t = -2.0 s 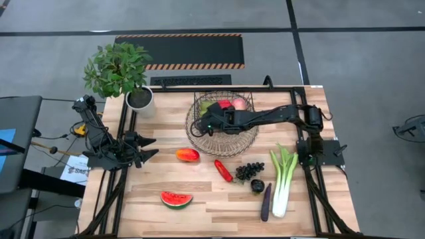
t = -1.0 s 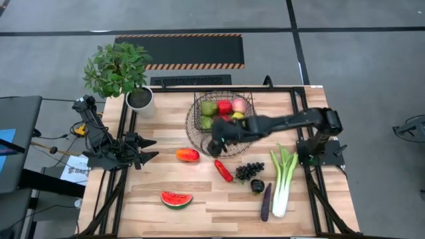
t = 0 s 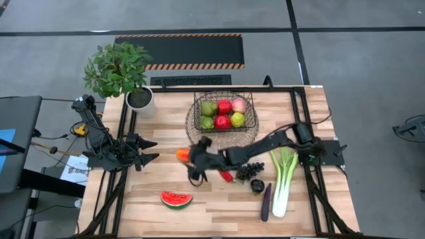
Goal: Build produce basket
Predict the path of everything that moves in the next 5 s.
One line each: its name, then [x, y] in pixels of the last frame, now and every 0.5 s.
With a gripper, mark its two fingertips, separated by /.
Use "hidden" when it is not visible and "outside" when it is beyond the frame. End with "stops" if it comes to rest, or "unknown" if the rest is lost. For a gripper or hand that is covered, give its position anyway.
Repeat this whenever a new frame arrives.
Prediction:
red-orange mango: [187, 155] [187, 155] [188, 154] [190, 153] [187, 149] [183, 144] [191, 149] [247, 201] [259, 233] [233, 206] [226, 165]
robot's right gripper: [183, 162]/[190, 146] [181, 157]/[187, 142] [182, 159]/[188, 145] [184, 159]/[191, 146] [186, 158]/[191, 148] [180, 154]/[184, 143] [183, 154]/[184, 137] [245, 214]/[240, 185] outside/[253, 229] [227, 216]/[224, 192] [220, 171]/[224, 152]

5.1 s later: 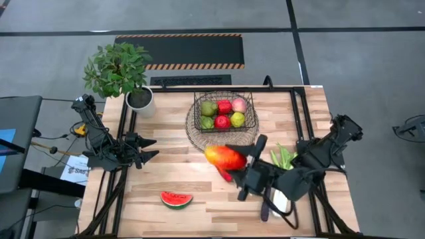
red-orange mango: [225, 157] [228, 142] [225, 144] [220, 150] [213, 158] [209, 190] [250, 238] [278, 238] [305, 238] [314, 215] [262, 127]
robot's right gripper: [220, 164]/[226, 147] [225, 145]/[230, 130] [226, 146]/[226, 136] [219, 152]/[212, 150] [216, 152]/[209, 151] [199, 191]/[201, 181] outside outside outside outside/[312, 203] [254, 131]/[267, 117]

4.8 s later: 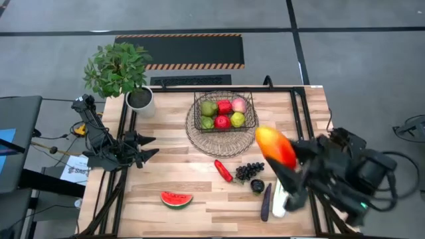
red-orange mango: [276, 148] [242, 96] [232, 74] [241, 88] [250, 102] [255, 113] [242, 113] [238, 117] [240, 117] [239, 118] [238, 120]
robot's right gripper: [269, 158]/[278, 140] [232, 99]/[250, 90] [224, 78]/[240, 71] [225, 88]/[239, 81] [257, 102]/[266, 99] [250, 118]/[256, 114] [235, 120]/[240, 110] [235, 123]/[241, 114] [237, 122]/[241, 114] [237, 122]/[242, 114] [236, 124]/[244, 111]

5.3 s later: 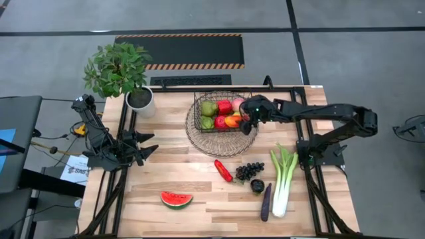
robot's right gripper: [235, 122]/[243, 110] [252, 143]/[264, 133] [220, 175]/[229, 161] [218, 173]/[229, 161] [219, 175]/[229, 165] [220, 174]/[227, 167] [214, 175]/[218, 169] [231, 182]/[237, 173] [252, 185]/[265, 175] [255, 185]/[268, 178] [257, 185]/[267, 179]

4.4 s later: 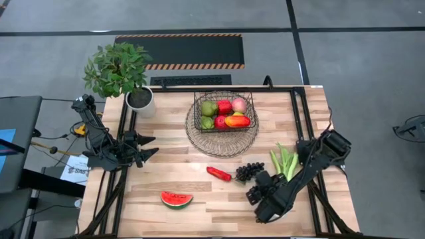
dark round mangosteen: [258, 186] [258, 186] [258, 186] [245, 176] [237, 181] [232, 181] [228, 166] [227, 161] [224, 159] [223, 142] [224, 114]
robot's right gripper: [254, 185]/[267, 178] [256, 185]/[268, 178] [253, 184]/[264, 178] [236, 176]/[246, 167] [229, 185]/[235, 169] [224, 188]/[228, 170] [221, 169]/[224, 154] [222, 165]/[221, 155] [216, 167]/[219, 152] [222, 151]/[225, 133] [230, 112]/[226, 105]

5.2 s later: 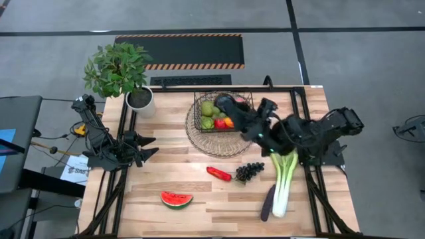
dark round mangosteen: [224, 102] [212, 103] [225, 108] [230, 108] [232, 108] hidden hidden [240, 111] stops
robot's right gripper: [225, 100]/[223, 95] [203, 104]/[213, 94] [227, 115]/[227, 102] [232, 111]/[225, 103] [235, 104]/[228, 96] [228, 104]/[228, 93] [232, 109]/[235, 96] [232, 108]/[240, 94] [244, 108]/[257, 98] [248, 111]/[260, 104] [248, 113]/[256, 107]

